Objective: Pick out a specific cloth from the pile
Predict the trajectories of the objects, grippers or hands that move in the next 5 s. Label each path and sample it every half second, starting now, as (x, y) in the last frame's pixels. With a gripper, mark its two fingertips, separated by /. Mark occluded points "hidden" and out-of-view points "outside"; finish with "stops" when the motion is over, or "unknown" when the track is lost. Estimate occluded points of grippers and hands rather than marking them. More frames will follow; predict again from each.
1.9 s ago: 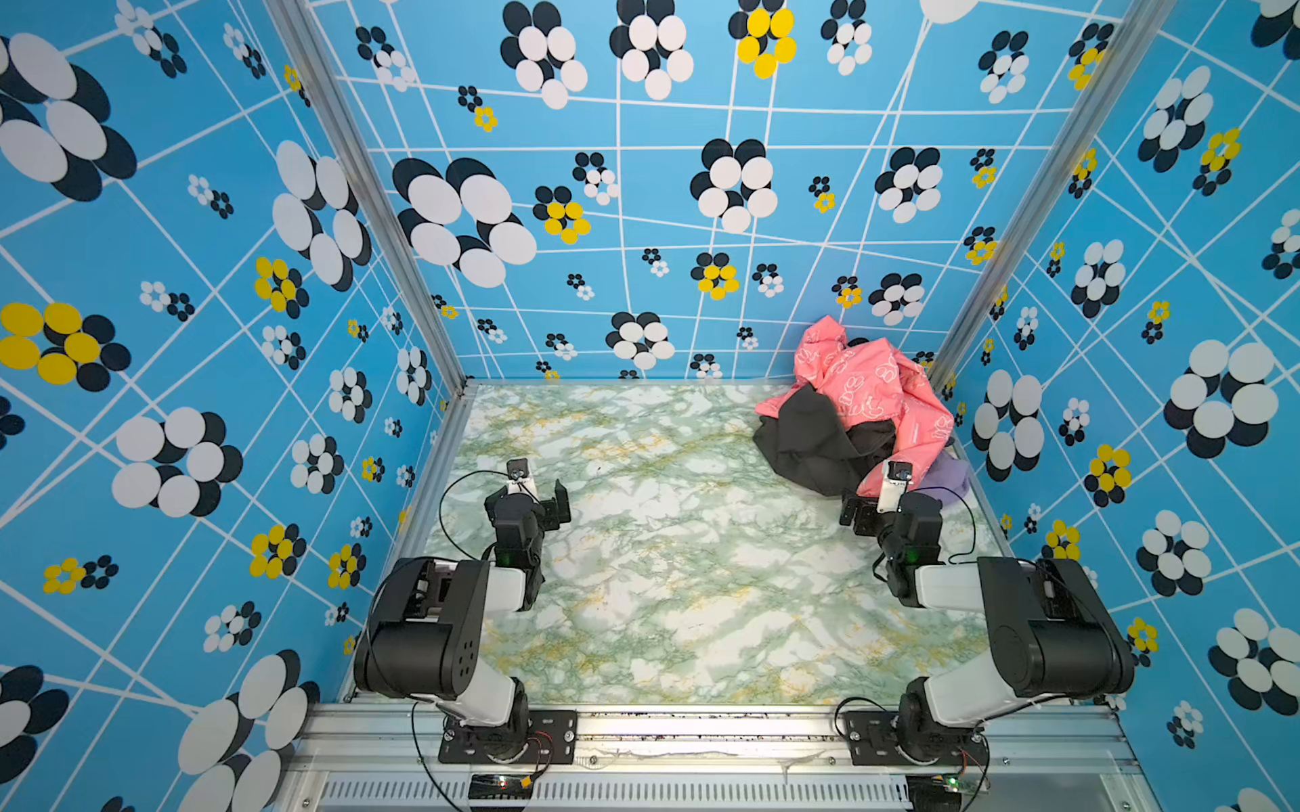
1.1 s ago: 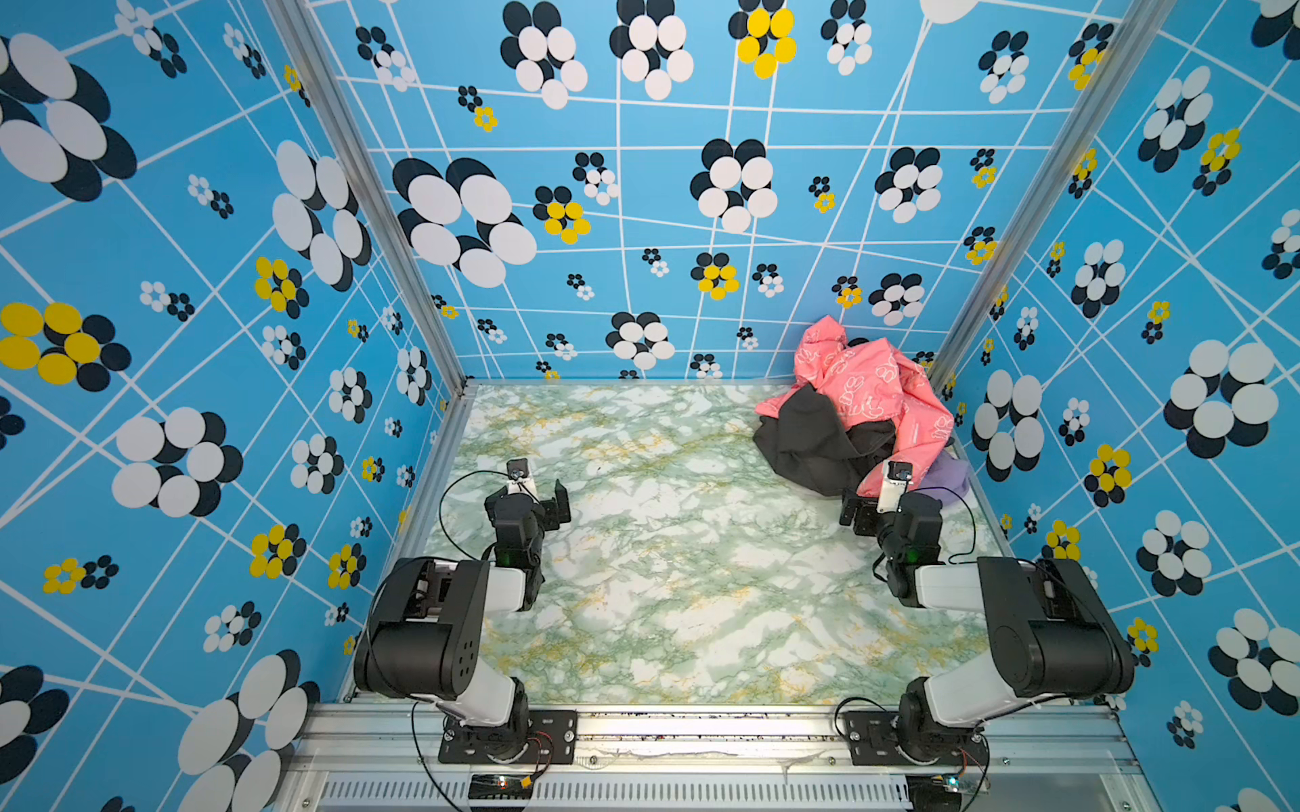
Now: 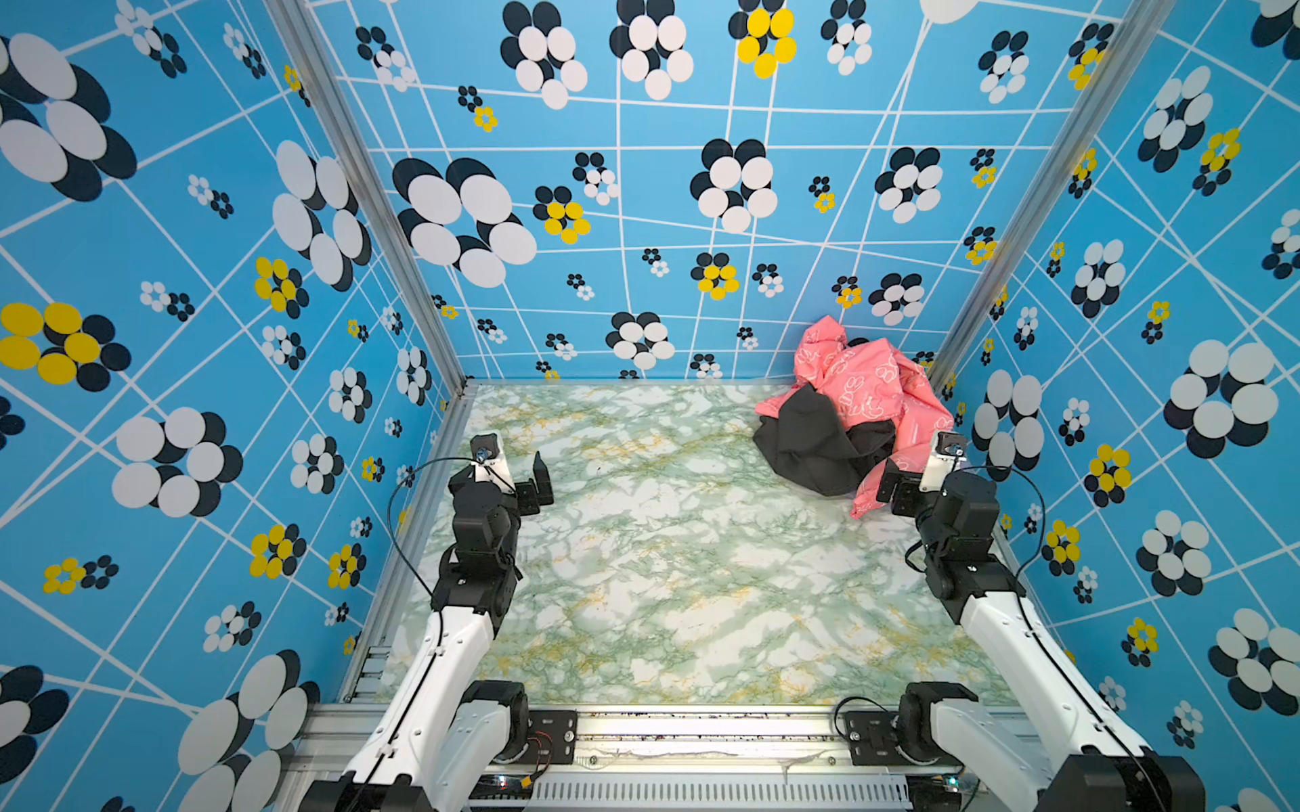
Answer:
purple cloth: (914, 471) (914, 471) (914, 471) (914, 471) (914, 471) (914, 471) (914, 471) (914, 471) (912, 465) (906, 457) (893, 444)
left gripper: (483, 451)/(538, 451) (479, 447)/(530, 453) (497, 448)/(534, 453) (521, 452)/(543, 452) (537, 455)/(555, 453) stops
right gripper: (888, 461)/(938, 459) (916, 459)/(959, 453) (922, 483)/(957, 468) (927, 496)/(960, 483) (919, 501)/(959, 493) (916, 507)/(959, 501) (915, 501)/(955, 497) (922, 501)/(938, 497) (923, 469)/(934, 465) (927, 439)/(934, 435) (925, 405)/(931, 401)

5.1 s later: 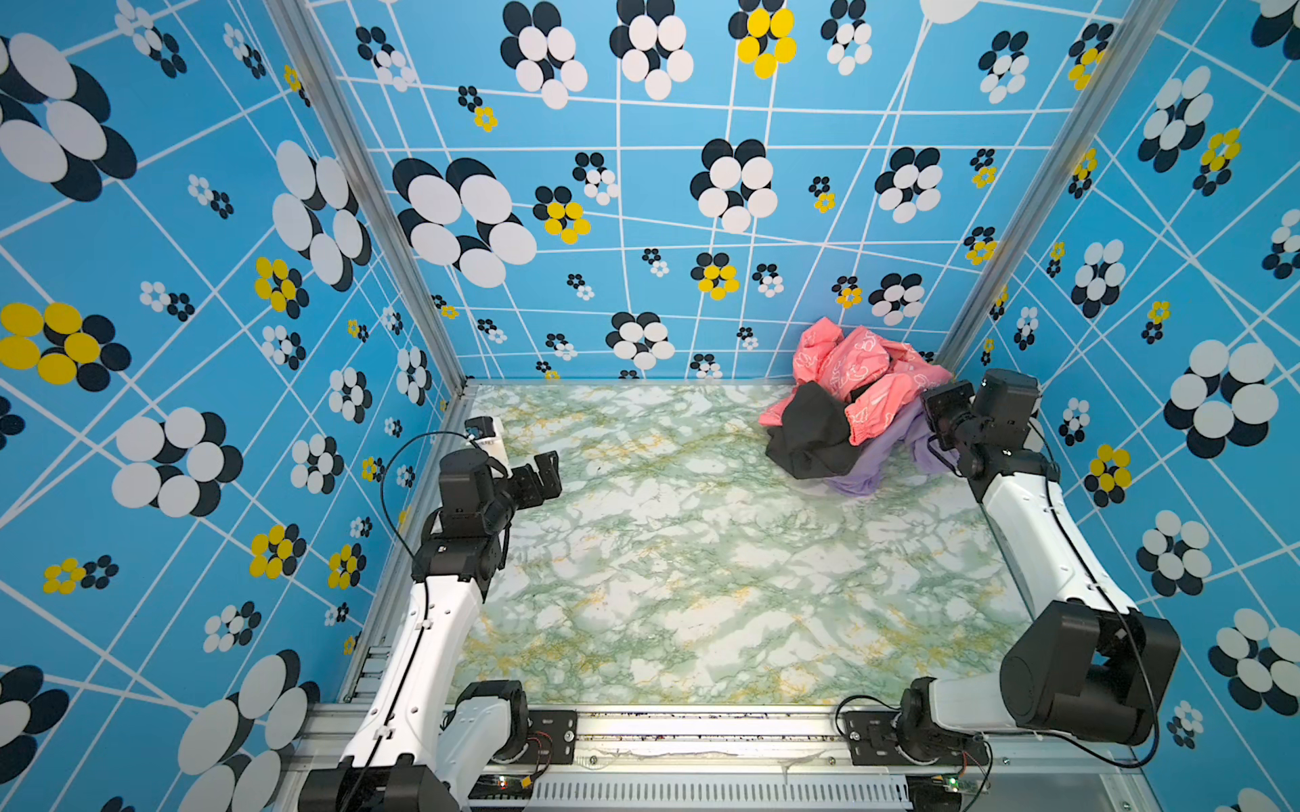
purple cloth: (892, 443) (894, 437) (886, 438) (821, 446) (785, 467) (770, 477) (770, 477) (770, 477) (774, 471) (751, 443) (690, 449)
black cloth: (817, 434) (826, 433) (851, 451) (857, 464) stops
left gripper: (536, 455)/(557, 453) (536, 455)/(557, 453) (538, 453)/(558, 451) (538, 453)/(559, 451) (537, 451)/(559, 449) (540, 451)/(562, 449) (546, 448)/(567, 446) (546, 447)/(567, 443) (553, 442)/(577, 438) (588, 417)/(622, 418) (630, 399)/(667, 408)
right gripper: (924, 400)/(930, 396) (926, 373)/(932, 369) (905, 324)/(911, 320) (750, 342)/(754, 336) (724, 384)/(733, 365) (755, 428)/(764, 399) (802, 466)/(812, 438) (811, 478)/(819, 467) (811, 434)/(817, 430) (751, 379)/(756, 374) (662, 380)/(666, 374)

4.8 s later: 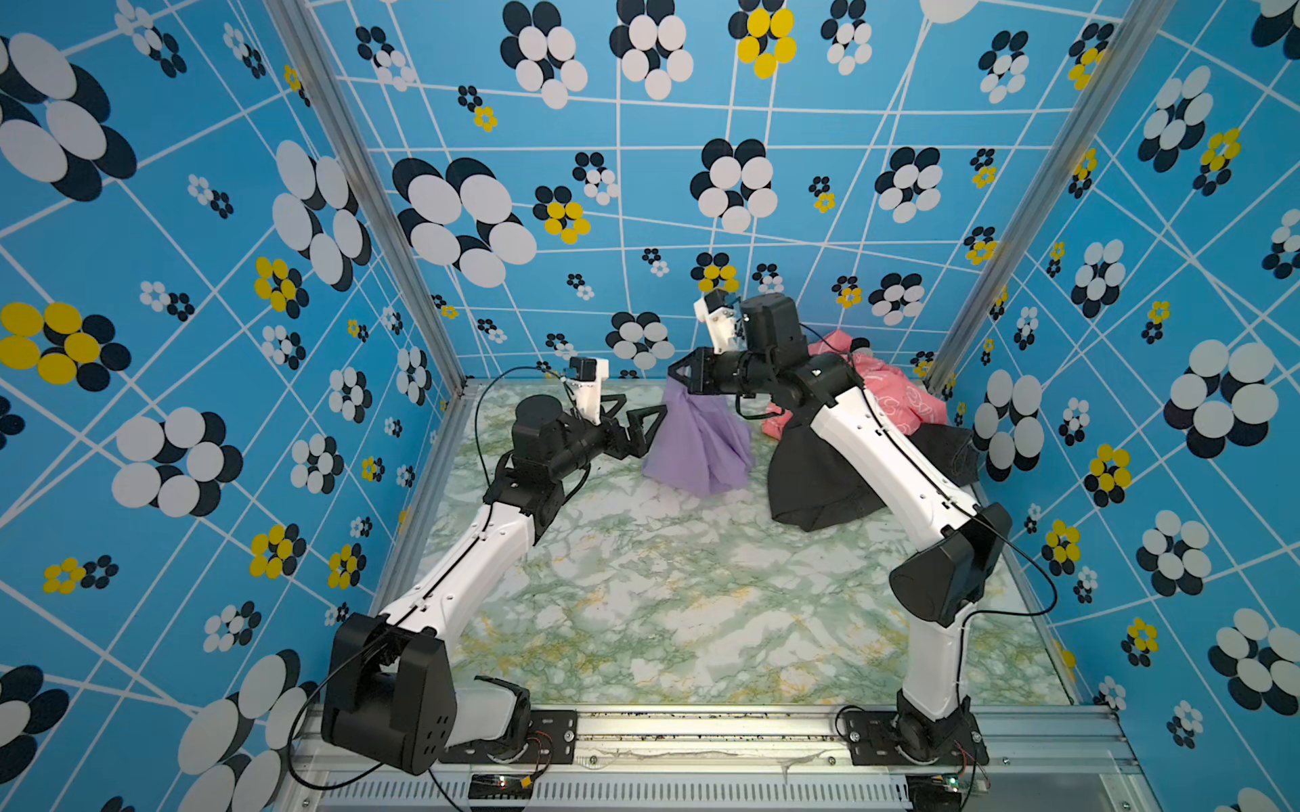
purple cloth: (699, 441) (671, 465) (661, 469) (629, 430) (603, 398) (587, 409) (587, 417) (587, 425) (587, 432) stops
left gripper: (624, 396)/(666, 406) (643, 405)/(668, 412) (645, 408)/(655, 413) (607, 341)/(613, 344) (583, 316)/(589, 318) (577, 360)/(584, 362) (583, 373)/(592, 379) (589, 386)/(601, 396) (597, 409)/(611, 423) (613, 457)/(626, 479) (610, 455)/(622, 477)
right gripper: (668, 374)/(672, 367) (649, 393)/(653, 387) (669, 398)/(679, 381) (692, 410)/(705, 389) (700, 418)/(715, 397) (703, 423)/(717, 401) (703, 432)/(718, 410) (703, 442)/(719, 419) (703, 451)/(719, 428) (705, 459)/(721, 434) (712, 462)/(730, 438)

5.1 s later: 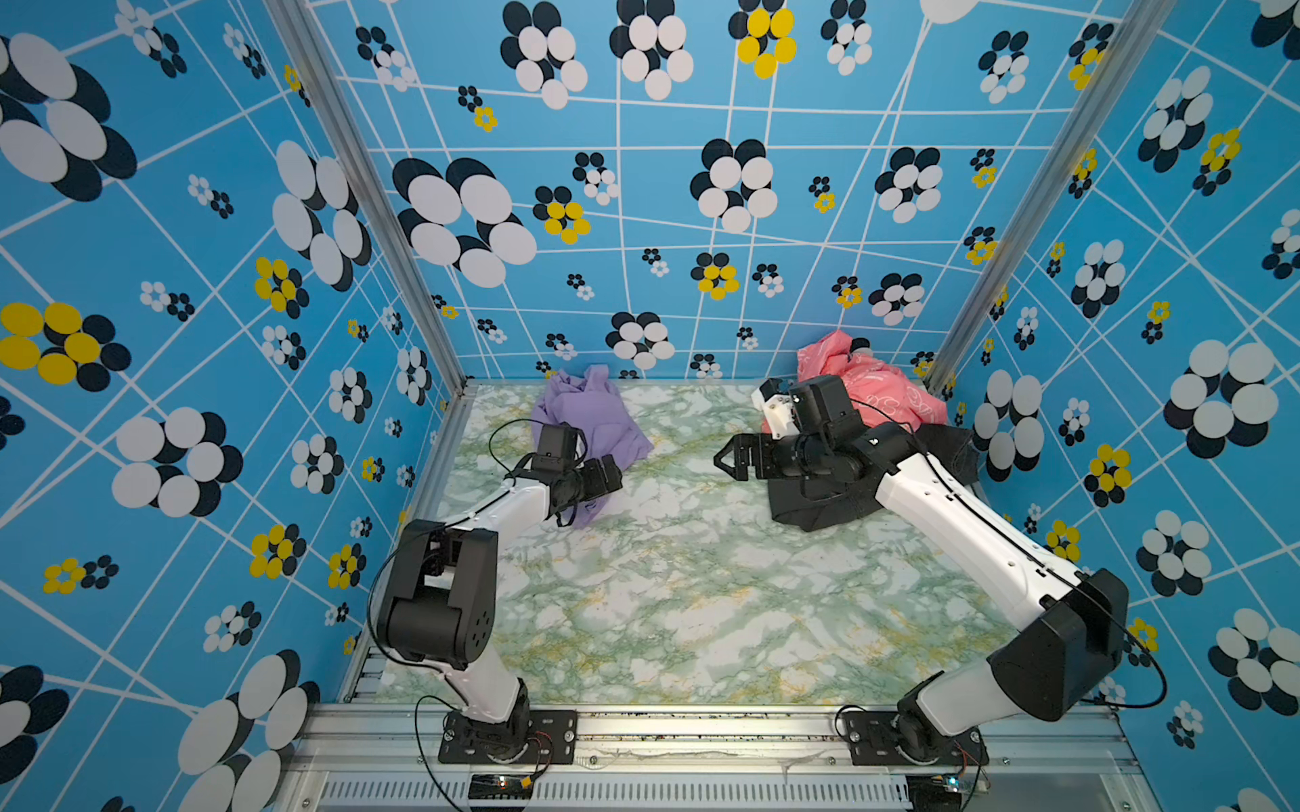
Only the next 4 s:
left gripper: (609, 455)/(622, 477) (579, 428)/(603, 435) (534, 434)/(579, 432) (519, 472)/(565, 472) (510, 494)/(559, 494) (513, 489)/(562, 489) stops
right gripper: (713, 463)/(731, 438) (756, 469)/(781, 445) (812, 483)/(851, 465) (840, 502)/(883, 492) (856, 511)/(901, 505) (851, 499)/(897, 495) (846, 488)/(893, 485) stops

